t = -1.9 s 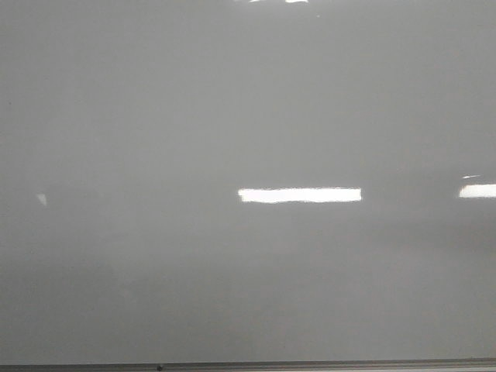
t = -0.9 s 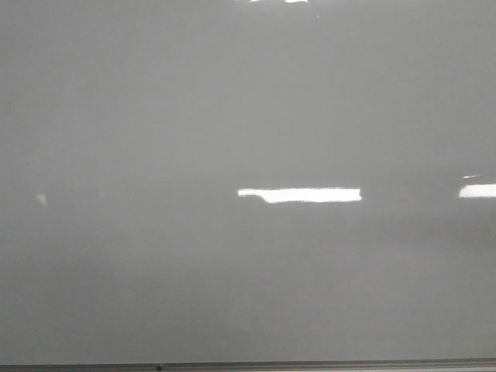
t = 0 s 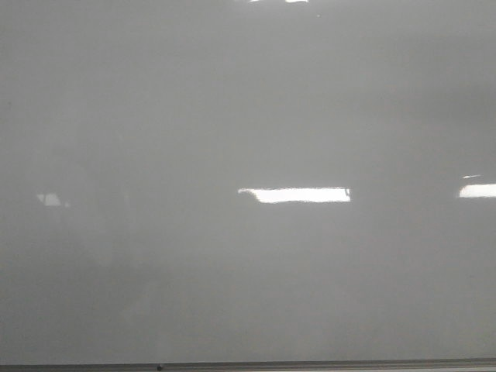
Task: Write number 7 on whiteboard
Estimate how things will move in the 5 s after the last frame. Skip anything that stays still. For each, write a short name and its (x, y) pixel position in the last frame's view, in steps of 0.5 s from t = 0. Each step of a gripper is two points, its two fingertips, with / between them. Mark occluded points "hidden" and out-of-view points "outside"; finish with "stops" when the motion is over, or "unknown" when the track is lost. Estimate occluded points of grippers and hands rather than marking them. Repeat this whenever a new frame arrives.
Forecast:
whiteboard marker with red magnet: hidden hidden hidden hidden hidden hidden hidden hidden hidden (188, 91) (219, 107)
left gripper: outside outside outside outside outside outside outside outside outside (149, 167)/(169, 146) (179, 185)/(202, 164)
right gripper: outside outside outside outside outside outside outside outside outside (432, 121)/(423, 79) (341, 117)/(328, 72)

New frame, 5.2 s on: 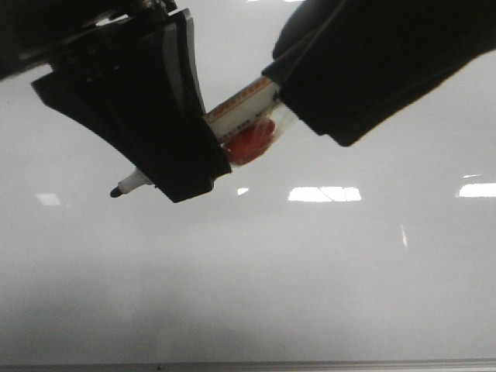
whiteboard marker with red magnet: (233, 115) (233, 115) (278, 108) (392, 60) (411, 16) (338, 39) (324, 48) (365, 41) (345, 152) (354, 98) (363, 86)
left gripper: (193, 194)/(217, 172) (193, 194)/(217, 172) (153, 134)/(176, 114) (84, 22)/(102, 5) outside outside outside outside outside outside outside
right gripper: (299, 115)/(284, 68) (281, 115)/(273, 87) (323, 103)/(316, 77) (437, 58)/(431, 37) (454, 24)/(449, 8) (363, 45)/(358, 29) (343, 59)/(338, 45) (383, 63)/(378, 49) (371, 190)/(366, 158) (428, 155)/(411, 131) (436, 144)/(423, 117)

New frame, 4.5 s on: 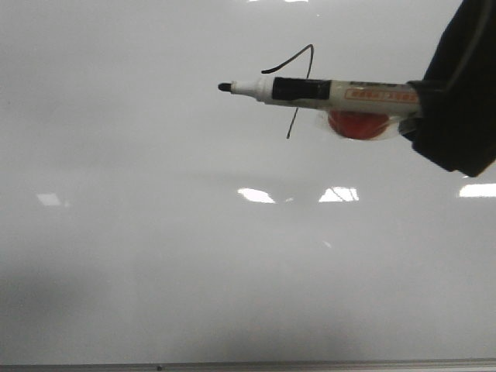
whiteboard marker with red magnet: (354, 98) (363, 87) (372, 75) (338, 64) (146, 13) hidden hidden hidden hidden hidden hidden
left gripper: outside outside (319, 126)/(349, 93) (279, 116)/(308, 89) (90, 50)/(112, 44) outside outside outside outside outside outside
right gripper: (428, 156)/(411, 132) (436, 144)/(423, 118) (444, 133)/(435, 104) (447, 133)/(439, 103) outside outside outside outside outside outside outside

